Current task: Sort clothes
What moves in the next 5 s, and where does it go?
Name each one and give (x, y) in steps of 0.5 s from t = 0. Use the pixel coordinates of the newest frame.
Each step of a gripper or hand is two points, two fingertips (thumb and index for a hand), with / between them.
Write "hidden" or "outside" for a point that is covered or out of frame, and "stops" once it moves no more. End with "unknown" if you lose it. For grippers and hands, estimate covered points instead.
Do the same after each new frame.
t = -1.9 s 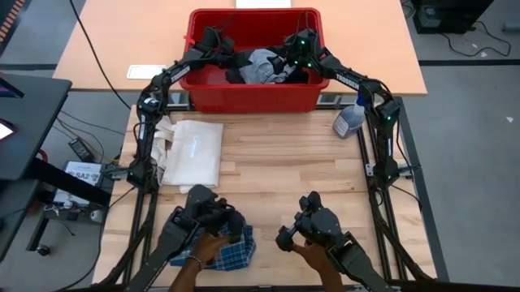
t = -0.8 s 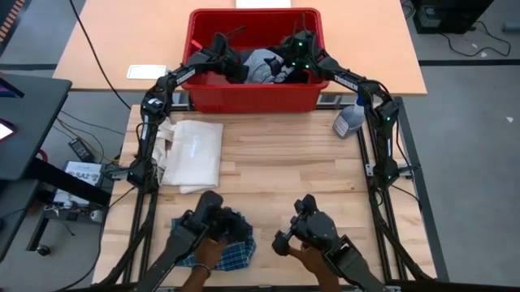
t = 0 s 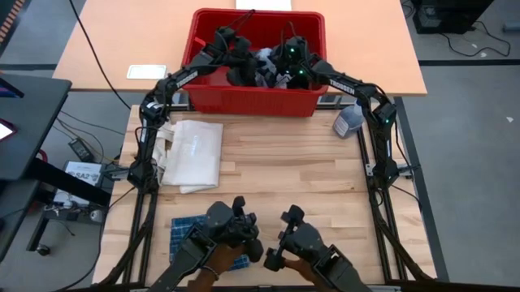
light gray shirt: (269, 67) (269, 67) (269, 67) (269, 67) (266, 61) (261, 44) (245, 101) (230, 155) (213, 189) (206, 201) (197, 215)
hand on the left: (246, 247)/(237, 238) (243, 245)/(234, 235) (240, 242)/(231, 232) (230, 251)/(219, 240) (229, 249)/(219, 238) (189, 264)/(179, 250) outside outside outside outside outside
hand on the right: (282, 261)/(296, 252) (289, 255)/(300, 247) (296, 249)/(304, 242) (297, 248)/(305, 241) (290, 247)/(300, 241) (296, 258)/(306, 251) outside outside outside outside outside
robot's left gripper: (266, 62)/(266, 62) (268, 55)/(269, 56) (264, 53)/(265, 54) (246, 63)/(251, 62) (254, 62)/(257, 61) (230, 25)/(232, 26) (200, 34)/(205, 37) (177, 40)/(182, 45) (176, 44)/(180, 48) (176, 45)/(180, 49) (176, 51)/(180, 54)
robot's right gripper: (257, 72)/(265, 60) (264, 71)/(273, 61) (271, 65)/(271, 65) (270, 65)/(271, 64) (263, 55)/(264, 54) (261, 39)/(261, 37) (249, 78)/(249, 76) (235, 154)/(234, 152) (219, 191)/(218, 189) (217, 198)/(216, 196) (200, 216)/(199, 214)

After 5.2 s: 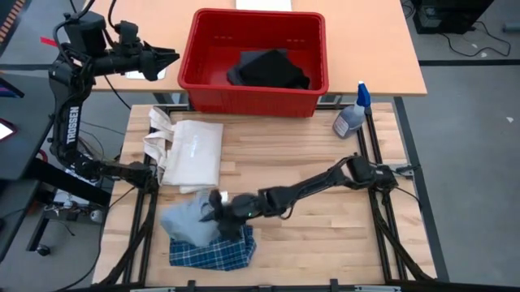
light gray shirt: (193, 221) (201, 235) (206, 238) stops
robot's left gripper: (174, 51)/(178, 55) (174, 59)/(179, 63) (176, 61)/(179, 67) (186, 74)/(188, 81) (200, 66)/(204, 73) (234, 44)/(239, 51) (251, 52)/(256, 57) (237, 32)/(243, 36) (251, 55)/(255, 56) (245, 61)/(251, 60) (239, 71)/(249, 70)
robot's right gripper: (202, 227)/(201, 225) (217, 244)/(212, 238) (240, 240)/(230, 223) (245, 191)/(250, 168) (248, 150)/(256, 131) (262, 94)/(271, 79) (274, 59)/(285, 48) (267, 42)/(278, 33) (263, 53)/(274, 47) (262, 56)/(272, 50) (260, 59)/(270, 53)

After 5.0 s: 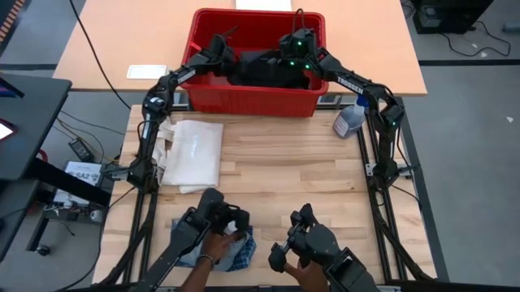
hand on the left: (240, 234)/(222, 225) (230, 232)/(223, 225) (234, 241)/(227, 231) (247, 246)/(239, 235) (245, 249)/(238, 238) (245, 252)/(236, 242) (245, 242)/(233, 233) (246, 249)/(235, 239) (249, 252)/(239, 242) (247, 236)/(232, 228) (246, 235)/(231, 226)
hand on the right: (285, 266)/(302, 256) (287, 264)/(305, 255) (292, 259)/(310, 251) (290, 264)/(308, 256) (291, 263)/(310, 255) (291, 260)/(310, 254) (289, 264)/(308, 256) (287, 269)/(306, 261) (293, 267)/(312, 260) (299, 270)/(319, 265) (300, 272)/(320, 267)
robot's left gripper: (239, 71)/(249, 70) (246, 68)/(247, 68) (252, 60)/(252, 60) (267, 54)/(267, 55) (261, 62)/(262, 62) (261, 80)/(261, 80) (253, 62)/(260, 66) (261, 75)/(265, 77) (268, 64)/(271, 67) (250, 50)/(255, 52) (246, 65)/(255, 67)
robot's right gripper: (260, 59)/(270, 53) (261, 60)/(271, 53) (266, 58)/(276, 52) (267, 68)/(277, 58) (271, 69)/(283, 62) (269, 63)/(282, 56) (269, 63)/(281, 57) (264, 68)/(276, 61) (267, 71)/(279, 63) (276, 67)/(289, 60) (272, 72)/(284, 64)

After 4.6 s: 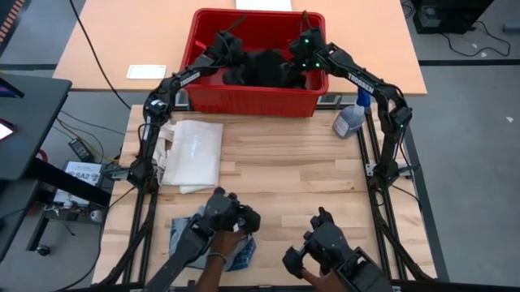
hand on the left: (246, 233)/(230, 225) (246, 235)/(232, 227) (247, 237)/(234, 228) (244, 237)/(234, 229) (239, 238)/(232, 231) (240, 256)/(232, 248) (240, 266)/(232, 257) (239, 253)/(229, 244) (238, 239)/(226, 231) (239, 240)/(223, 228) (242, 252)/(223, 237)
hand on the right: (301, 271)/(321, 266) (300, 273)/(320, 268) (299, 275)/(319, 269) (299, 274)/(319, 269) (303, 270)/(323, 265) (311, 261)/(330, 257) (317, 258)/(333, 255) (322, 268)/(338, 263) (328, 278)/(343, 271) outside outside
robot's left gripper: (249, 55)/(255, 57) (245, 66)/(255, 68) (245, 68)/(254, 70) (250, 73)/(255, 74) (250, 62)/(251, 62) (262, 64)/(263, 65) (270, 76)/(271, 76) (275, 75)/(275, 76) (278, 71)/(278, 71) (272, 63)/(272, 63) (275, 65)/(275, 66)
robot's right gripper: (275, 68)/(287, 61) (272, 72)/(284, 64) (272, 72)/(284, 64) (272, 72)/(284, 64) (275, 68)/(287, 61) (280, 65)/(291, 54) (281, 63)/(289, 49) (275, 72)/(282, 59) (281, 66)/(287, 51) (291, 73)/(297, 59) (283, 88)/(288, 74)

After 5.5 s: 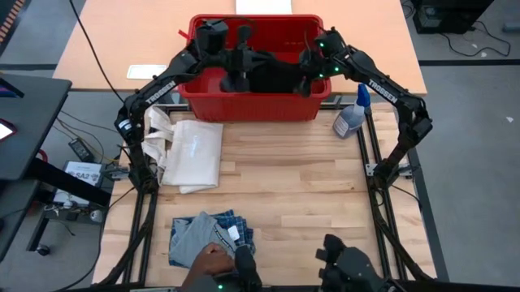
black garment: (272, 76) (264, 86) (255, 95) (246, 137) (236, 187) (227, 219) (218, 251) (210, 255) (210, 251) (210, 245) (210, 241)
robot's left gripper: (269, 60)/(269, 61) (263, 55)/(263, 56) (253, 65)/(253, 66) (239, 111)/(239, 112) (217, 162)/(217, 163) (196, 197)/(196, 198) (189, 230)/(189, 230) (175, 241)/(174, 241) (179, 241)/(178, 242) (184, 222)/(184, 224) (187, 204)/(186, 215)
robot's right gripper: (287, 83)/(291, 73) (280, 77)/(280, 75) (270, 88)/(270, 86) (265, 133)/(264, 131) (256, 182)/(255, 180) (230, 230)/(230, 228) (234, 252)/(234, 250) (226, 263)/(226, 261) (230, 250)/(230, 248) (233, 239)/(234, 236) (238, 241)/(242, 231)

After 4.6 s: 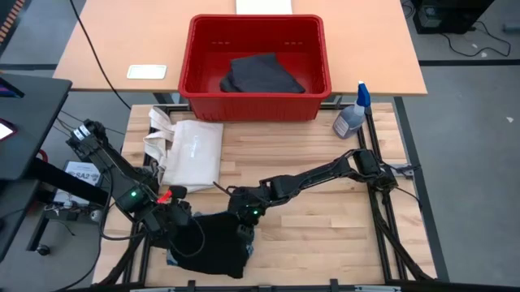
hand on the right: outside outside outside outside outside outside outside outside outside (279, 278)/(292, 268) (292, 250)/(309, 242)
robot's left gripper: (185, 221)/(184, 223) (185, 198)/(183, 212) (172, 188)/(171, 209) (186, 147)/(197, 165) (192, 112)/(202, 124) (221, 86)/(229, 94) (227, 74)/(234, 79) (225, 65)/(232, 70) (233, 67)/(238, 70) (239, 67)/(244, 69) (253, 52)/(258, 52)
robot's right gripper: (236, 239)/(237, 235) (239, 240)/(244, 229) (249, 210)/(255, 201) (242, 157)/(248, 148) (243, 120)/(249, 113) (253, 85)/(257, 79) (259, 77)/(262, 72) (254, 68)/(257, 63) (239, 61)/(244, 56) (251, 40)/(258, 36) (264, 45)/(269, 42)

